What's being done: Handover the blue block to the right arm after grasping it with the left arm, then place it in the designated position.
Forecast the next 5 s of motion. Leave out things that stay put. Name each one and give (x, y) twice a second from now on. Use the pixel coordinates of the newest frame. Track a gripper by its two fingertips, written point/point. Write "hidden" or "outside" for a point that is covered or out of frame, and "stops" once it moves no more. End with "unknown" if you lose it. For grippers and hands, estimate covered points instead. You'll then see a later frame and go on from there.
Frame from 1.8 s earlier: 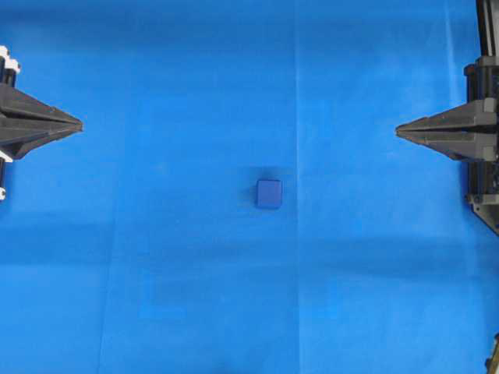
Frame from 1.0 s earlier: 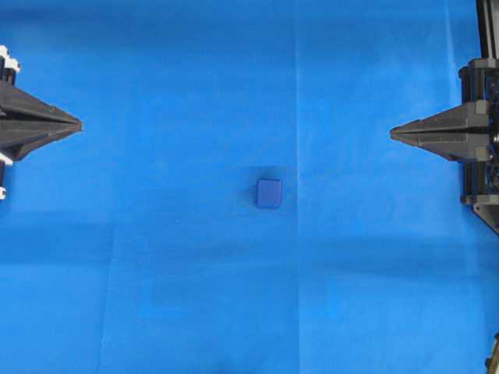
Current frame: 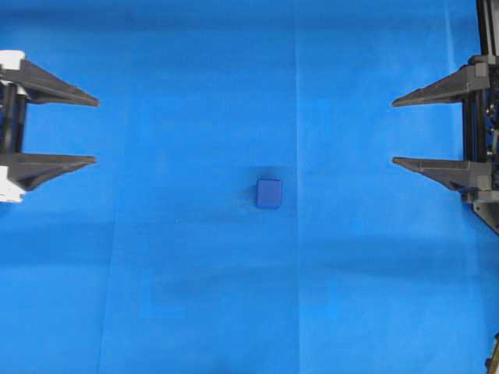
robot's left gripper: (97, 95)/(89, 166) (182, 99)/(178, 170) (279, 101)/(279, 173) (296, 103)/(297, 173) (298, 131)/(299, 194) (288, 144)/(287, 205) (287, 144)/(287, 206) (288, 144)/(287, 206) (288, 147)/(288, 207) (278, 161)/(279, 215) (274, 176)/(276, 226)
robot's right gripper: (404, 167)/(399, 95) (404, 166)/(399, 95) (404, 166)/(398, 94) (404, 166)/(398, 94) (403, 167)/(398, 95) (401, 168)/(396, 97) (401, 168)/(396, 97) (401, 168)/(395, 97) (401, 168)/(395, 97) (396, 170)/(391, 100) (394, 170)/(389, 100)

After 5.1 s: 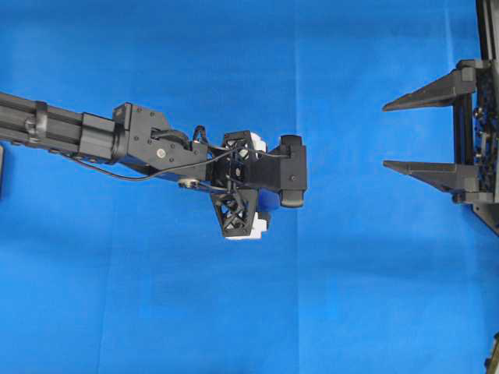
blue block: (269, 194) (269, 192) (270, 189) (270, 187) (271, 178) (272, 170) (272, 164) (272, 164) (268, 157) (247, 151) (225, 145)
robot's left gripper: (274, 177)/(275, 227) (275, 182)/(275, 223) (274, 189)/(274, 216) (277, 179)/(277, 209) (279, 162)/(279, 196) (283, 153)/(282, 189) (283, 152)/(282, 188) (283, 152)/(282, 188) (280, 147)/(280, 184) (243, 133)/(240, 174) (238, 130)/(235, 171)

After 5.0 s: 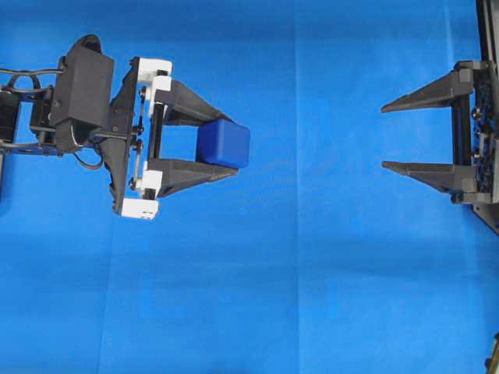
robot's right gripper: (391, 171)/(386, 103) (390, 171)/(386, 101) (395, 185)/(391, 109) (390, 181)/(397, 126) (384, 180)/(391, 141) (384, 181)/(391, 141) (384, 181)/(391, 141) (381, 182)/(388, 143) (335, 183)/(331, 144) (261, 181)/(244, 143) (222, 175)/(198, 136)

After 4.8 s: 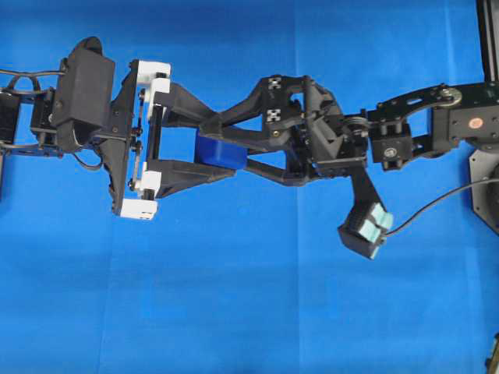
blue block: (221, 146) (221, 144) (221, 143) (221, 143) (223, 141) (243, 138) (285, 133) (328, 129) (336, 125) (338, 122) (339, 121)
robot's left gripper: (235, 132)/(233, 172) (235, 131)/(232, 172) (234, 130)/(231, 170) (234, 129)/(231, 170) (236, 112)/(231, 186) (226, 109)/(222, 183) (205, 105)/(200, 179) (198, 104)/(192, 178) stops
robot's right gripper: (225, 174)/(203, 135) (221, 173)/(198, 134) (218, 161)/(204, 140) (218, 158)/(204, 137) (218, 155)/(204, 133) (247, 153)/(236, 131) (322, 139)/(319, 113) (326, 143)/(323, 113) (328, 151)/(326, 107) stops

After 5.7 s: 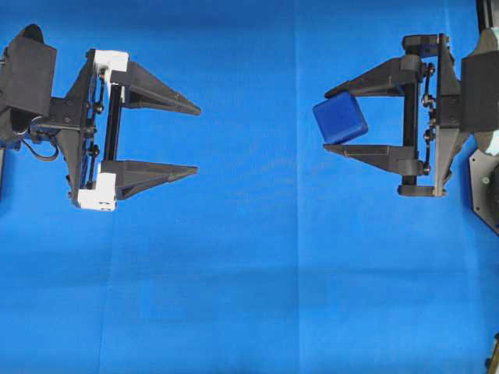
blue block: (340, 118) (351, 137) (362, 151) (363, 151) (339, 165) (289, 175) (280, 181) (270, 187) (265, 192) stops
robot's right gripper: (329, 143)/(330, 102) (333, 152)/(335, 113) (350, 172)/(354, 137) (350, 173)/(354, 137) (329, 186)/(332, 152) (280, 197)/(283, 167) (262, 209)/(263, 182) (259, 211)/(261, 185) (257, 209)/(259, 183) (255, 216)/(260, 175) (261, 203)/(266, 159)

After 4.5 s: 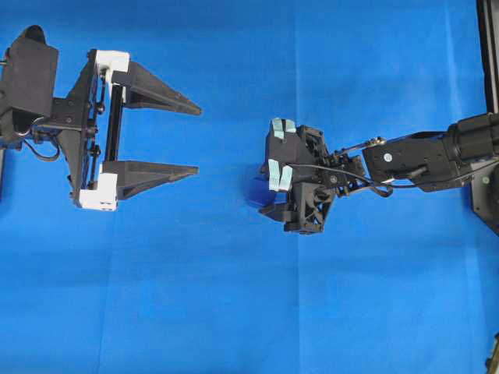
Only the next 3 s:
robot's right gripper: (255, 216)/(260, 175) (261, 203)/(267, 159) (309, 175)/(316, 124) (352, 155)/(358, 100) (345, 163)/(345, 103) (341, 166)/(335, 102) (336, 166)/(331, 102)

